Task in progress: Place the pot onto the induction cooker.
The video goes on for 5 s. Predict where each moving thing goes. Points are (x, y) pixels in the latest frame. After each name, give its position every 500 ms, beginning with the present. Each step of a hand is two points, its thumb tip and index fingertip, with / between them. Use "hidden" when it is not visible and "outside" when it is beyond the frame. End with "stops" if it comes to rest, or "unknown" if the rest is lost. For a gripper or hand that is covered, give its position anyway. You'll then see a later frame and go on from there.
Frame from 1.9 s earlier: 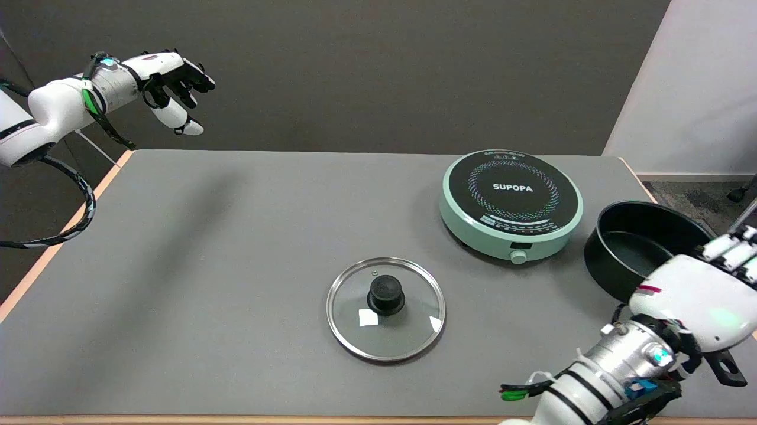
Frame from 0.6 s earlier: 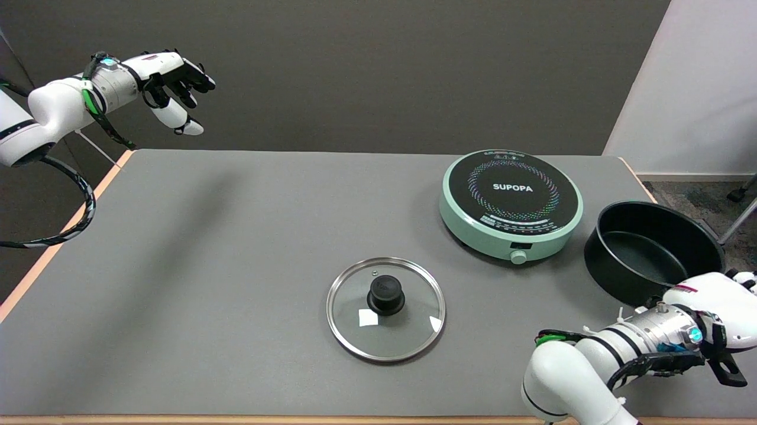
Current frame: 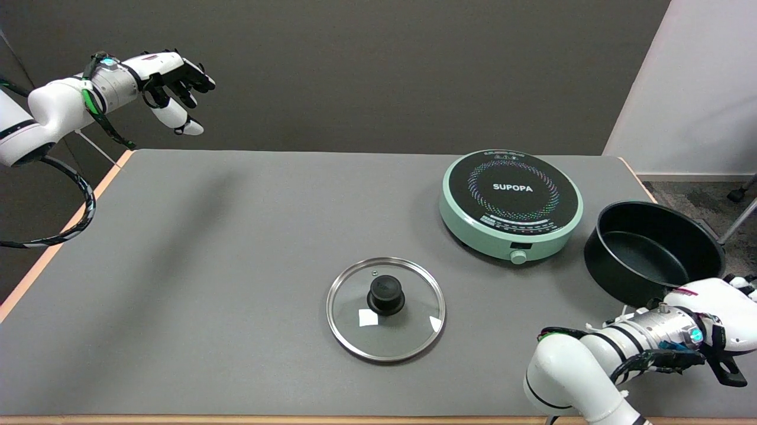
black saucepan with handle: (658, 261) (658, 261) (658, 261) (658, 261) (660, 263) (661, 263) (661, 261) (662, 256) (661, 250) (672, 244) (691, 226)
right robot hand: (665, 331)/(723, 293) (665, 331)/(722, 294) (665, 331)/(721, 295) (665, 325)/(710, 303) (668, 318)/(694, 316) (669, 317)/(691, 320) (669, 310)/(691, 312) (670, 299)/(691, 301) (671, 293)/(691, 296) (683, 297)/(703, 299) (705, 289)/(725, 291)

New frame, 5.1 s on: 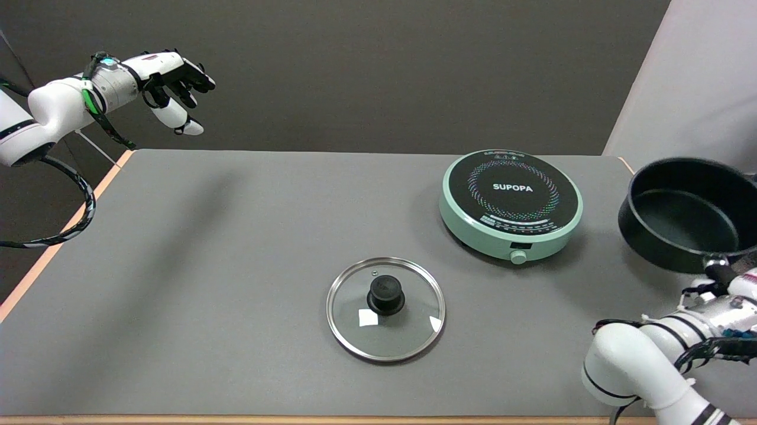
black saucepan with handle: (695, 222) (688, 168) (649, 125) (606, 109) (567, 112) (548, 126) (541, 144) (537, 151) (523, 163) (532, 171) (534, 170)
right robot hand: (710, 287)/(730, 289) (699, 235)/(723, 238) (665, 191)/(689, 194) (634, 168)/(656, 170) (605, 164)/(626, 164) (588, 175)/(609, 174) (581, 191)/(601, 190) (578, 198)/(598, 197) (567, 210)/(587, 209) (576, 220)/(596, 218) (578, 218)/(598, 216)

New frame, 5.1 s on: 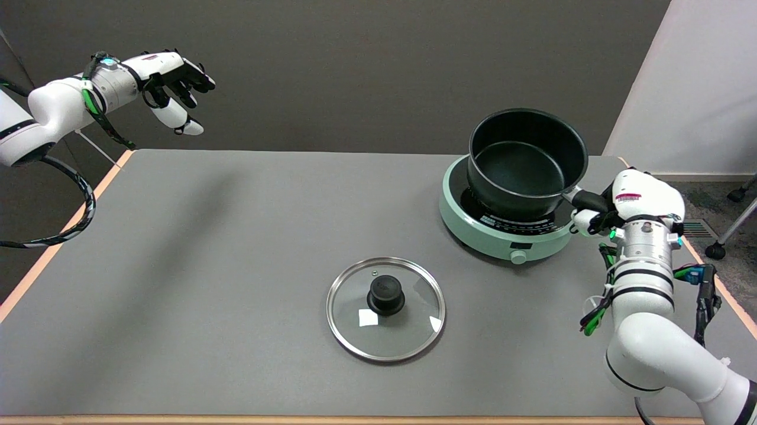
black saucepan with handle: (535, 170) (536, 171) (538, 168) (541, 160) (550, 143) (557, 127) (554, 121) (552, 132) (546, 160) (537, 167) (536, 170)
right robot hand: (578, 217)/(598, 216) (578, 217)/(598, 216) (579, 214)/(599, 213) (581, 205)/(601, 204) (592, 189)/(612, 187) (602, 171)/(622, 169) (606, 161)/(626, 156) (610, 164)/(629, 159) (608, 185)/(626, 179) (601, 189)/(618, 183) (599, 192)/(617, 186)

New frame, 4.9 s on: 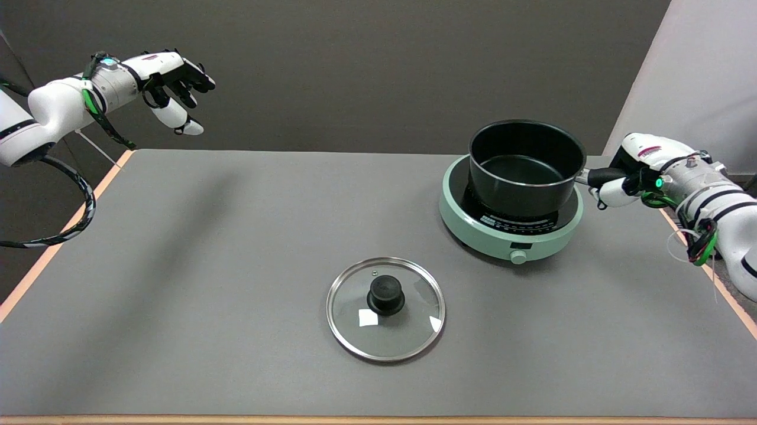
right robot hand: (600, 192)/(617, 187) (598, 189)/(616, 183) (596, 185)/(614, 179) (594, 190)/(612, 184) (592, 194)/(610, 188) (591, 196)/(609, 189) (592, 208)/(604, 183) (601, 251)/(591, 157) (599, 241)/(596, 148) (604, 214)/(612, 110) (604, 179)/(637, 60)

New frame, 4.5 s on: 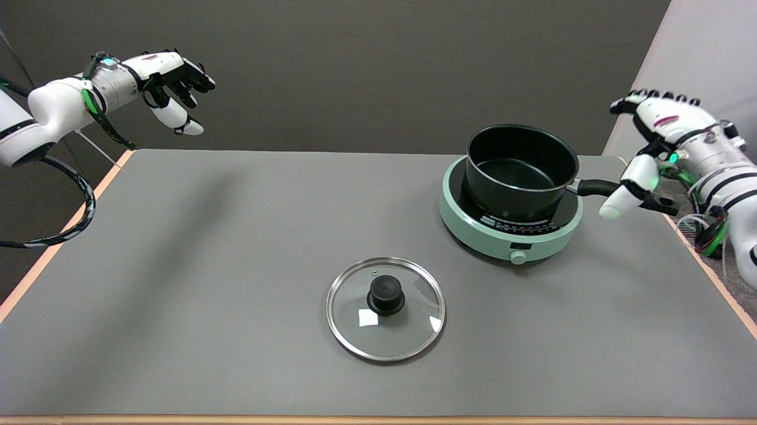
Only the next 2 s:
right robot hand: (604, 214)/(612, 110) (604, 179)/(637, 60) (604, 144)/(663, 10) (571, 95)/(627, 0) (558, 49)/(596, 0)

